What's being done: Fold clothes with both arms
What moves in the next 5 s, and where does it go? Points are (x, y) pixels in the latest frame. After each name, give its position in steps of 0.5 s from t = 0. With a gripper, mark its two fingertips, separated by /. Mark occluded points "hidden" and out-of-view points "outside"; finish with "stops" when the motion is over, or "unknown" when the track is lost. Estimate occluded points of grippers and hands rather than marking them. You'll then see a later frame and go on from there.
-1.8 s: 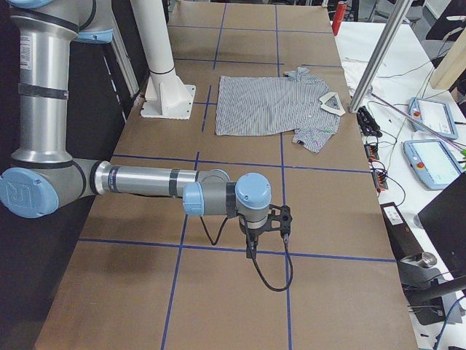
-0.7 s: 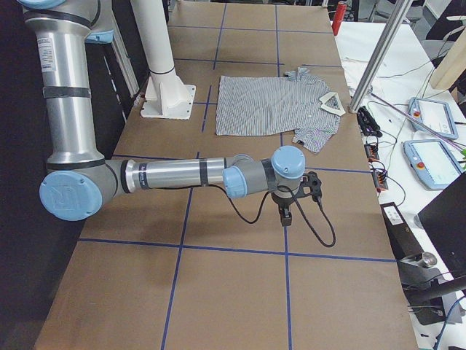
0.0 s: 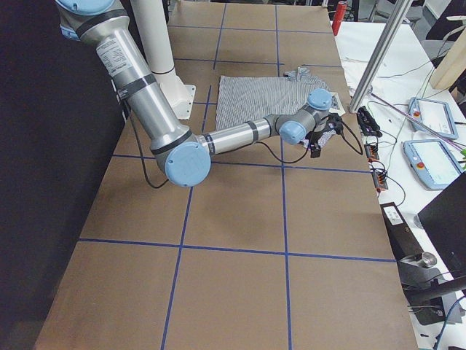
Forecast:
robot's right gripper: (307, 141)/(313, 158) (309, 138)/(314, 152) (309, 141)/(314, 155) (311, 145)/(315, 157) (312, 146)/(316, 157) (315, 149)/(315, 151) (316, 141)/(316, 141) (307, 124)/(307, 125) (305, 113)/(305, 113) (308, 107)/(308, 107) (309, 111)/(309, 111)

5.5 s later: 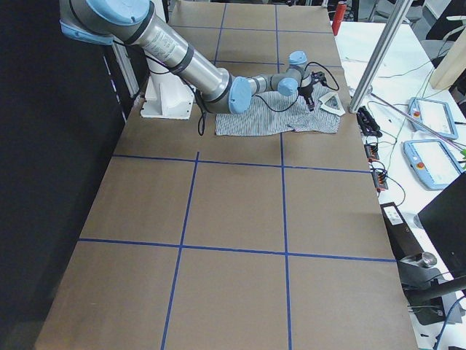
robot's left gripper: (295, 1)/(291, 7) (300, 7)/(297, 13) (304, 32)/(305, 38) (304, 46)/(308, 53) (306, 57)/(311, 64) (308, 61)/(313, 69) (306, 63)/(311, 71) (306, 63)/(310, 70) (305, 64)/(308, 72) (304, 66)/(307, 73) (304, 68)/(306, 73)
robot's right gripper: (310, 109)/(311, 111) (306, 93)/(310, 103) (297, 95)/(299, 107) (290, 104)/(293, 117) (294, 103)/(298, 117) stops

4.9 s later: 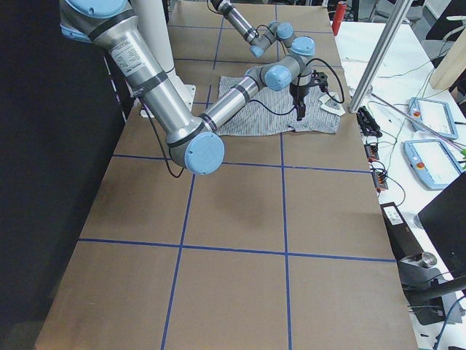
robot's left gripper: (304, 68)/(307, 73) (305, 71)/(305, 71) (306, 67)/(306, 67) (310, 80)/(310, 80) (310, 84)/(314, 86) (306, 81)/(313, 86) (291, 66)/(295, 72) (276, 54)/(279, 60) (271, 54)/(273, 61) stops
robot's right gripper: (295, 106)/(299, 120) (295, 107)/(299, 121) (296, 109)/(300, 124) (296, 111)/(300, 126) (296, 112)/(300, 127) (295, 114)/(299, 129) (276, 116)/(278, 131) (246, 115)/(245, 129) (226, 117)/(224, 130) (220, 123)/(219, 136) (219, 126)/(217, 138)

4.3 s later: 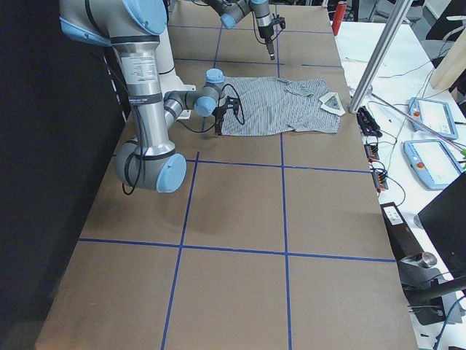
robot's left gripper: (271, 54)/(273, 61) (271, 55)/(273, 61) (271, 54)/(273, 61) (270, 54)/(273, 60) (270, 54)/(273, 61) (254, 58)/(259, 64) (223, 72)/(229, 78) (218, 76)/(223, 83) (218, 77)/(223, 84) (219, 78)/(223, 83) (221, 80)/(221, 80)
robot's right gripper: (222, 122)/(220, 135) (219, 125)/(217, 138) (219, 128)/(218, 139) (221, 132)/(220, 138) (221, 133)/(221, 133) (222, 126)/(222, 126) (223, 122)/(223, 123) stops

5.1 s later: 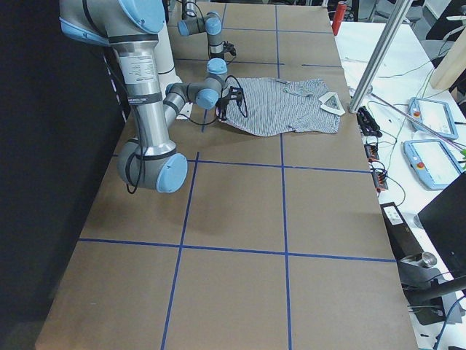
striped polo shirt: (278, 106) (268, 104) (259, 103) (259, 102) (267, 102) (274, 102) (280, 103) (283, 103) stops
robot's left gripper: (221, 80)/(221, 80) (217, 71)/(217, 71) (202, 61)/(202, 61) (206, 59)/(206, 59) (238, 61)/(238, 61) (266, 61)/(266, 61) (287, 65)/(287, 65) (293, 66)/(293, 66) (294, 68)/(294, 68) (294, 70)/(294, 70) (290, 68)/(295, 72)
robot's right gripper: (224, 119)/(224, 120) (216, 115)/(216, 115) (196, 110)/(196, 110) (214, 109)/(213, 109) (248, 108)/(248, 108) (275, 113)/(275, 114) (295, 116)/(295, 116) (307, 117)/(307, 117) (311, 113)/(311, 113) (309, 113)/(309, 114) (306, 111)/(307, 120)

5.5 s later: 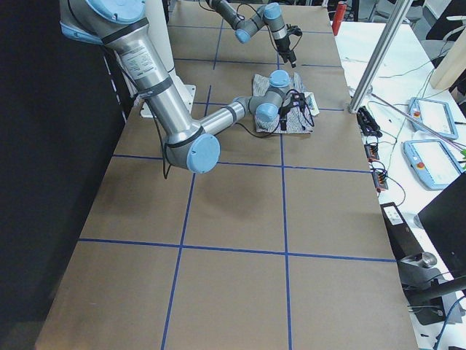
striped polo shirt: (284, 105) (284, 105) (284, 105) (278, 108) (268, 113) (258, 118) (245, 123) (232, 127) stops
robot's left gripper: (287, 64)/(294, 68) (286, 62)/(293, 67) (286, 62)/(293, 66) (286, 62)/(293, 66) (286, 62)/(293, 66) (286, 62)/(293, 66) (285, 61)/(292, 65) (257, 70)/(264, 75) (227, 86)/(234, 93) (225, 90)/(231, 96) (230, 92)/(230, 92)
robot's right gripper: (285, 114)/(286, 129) (265, 117)/(264, 132) (260, 122)/(259, 134) (261, 129)/(261, 130) (258, 130)/(258, 130) (223, 133)/(223, 133) (189, 134)/(189, 136) (202, 116)/(203, 130) (218, 105)/(219, 122) stops

